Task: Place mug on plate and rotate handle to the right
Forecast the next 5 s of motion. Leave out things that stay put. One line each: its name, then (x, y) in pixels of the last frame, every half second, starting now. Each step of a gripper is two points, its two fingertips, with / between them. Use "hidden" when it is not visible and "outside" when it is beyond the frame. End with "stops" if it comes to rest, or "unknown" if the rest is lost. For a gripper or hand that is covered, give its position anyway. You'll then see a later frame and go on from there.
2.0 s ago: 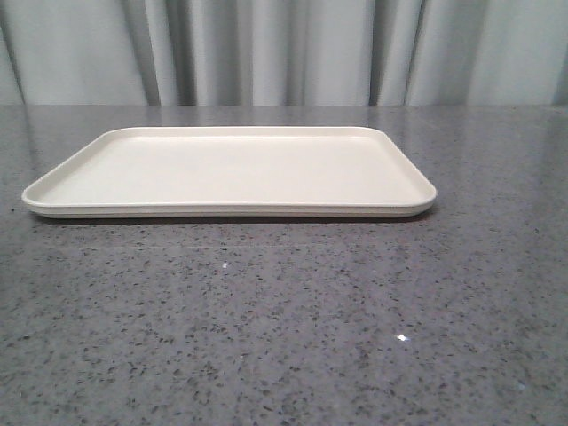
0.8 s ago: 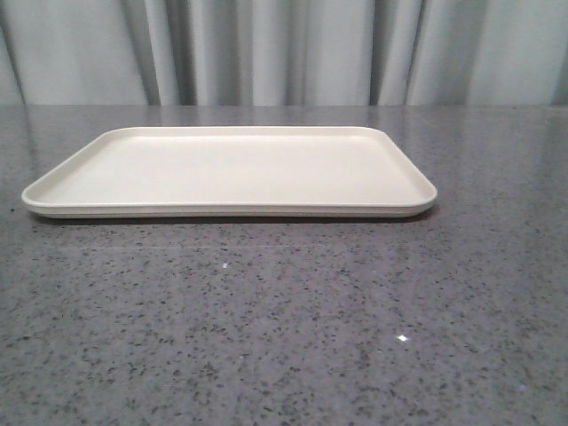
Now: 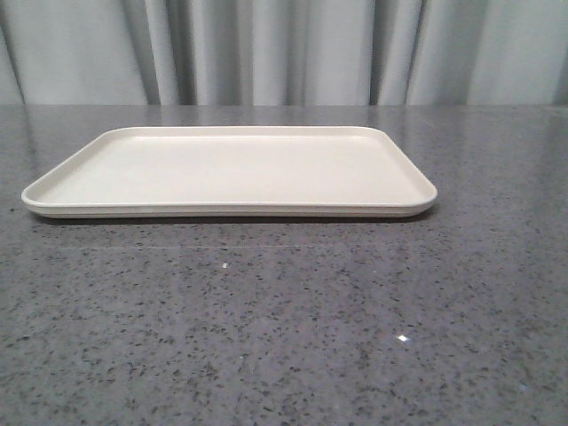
white smiley mug with black handle: hidden hidden hidden hidden hidden hidden hidden hidden (245, 112) (246, 123) (251, 126)

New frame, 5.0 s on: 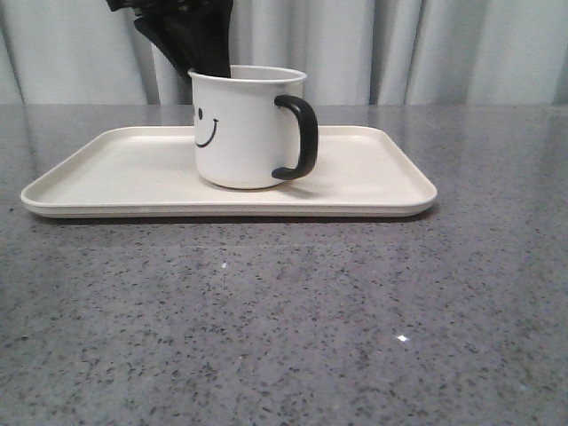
right gripper: outside outside outside outside outside outside outside (299, 35)/(336, 32) (290, 30)/(328, 27) (277, 75)/(314, 73) (282, 92)/(305, 87)

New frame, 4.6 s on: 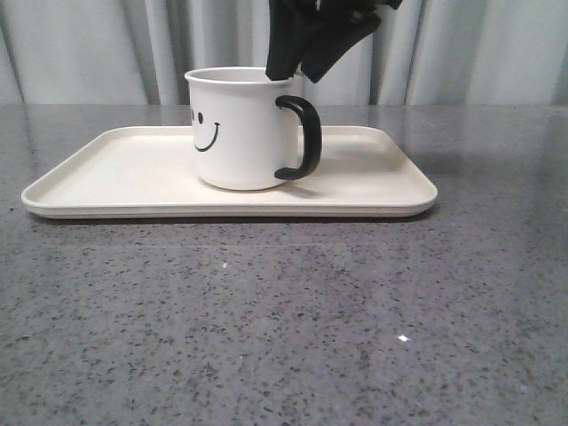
white smiley mug with black handle: (249, 127) (260, 128) (264, 72) (259, 67) (253, 78) (244, 102) (237, 121) (236, 126) (233, 130) stops
right gripper: (276, 83)/(313, 81) (283, 94)/(303, 89) (281, 33)/(297, 27) (269, 30)/(284, 24) (255, 46)/(269, 41) (244, 72)/(258, 67) (237, 93)/(252, 87) (236, 98)/(250, 91) (234, 96)/(250, 89) (223, 44)/(240, 38) outside

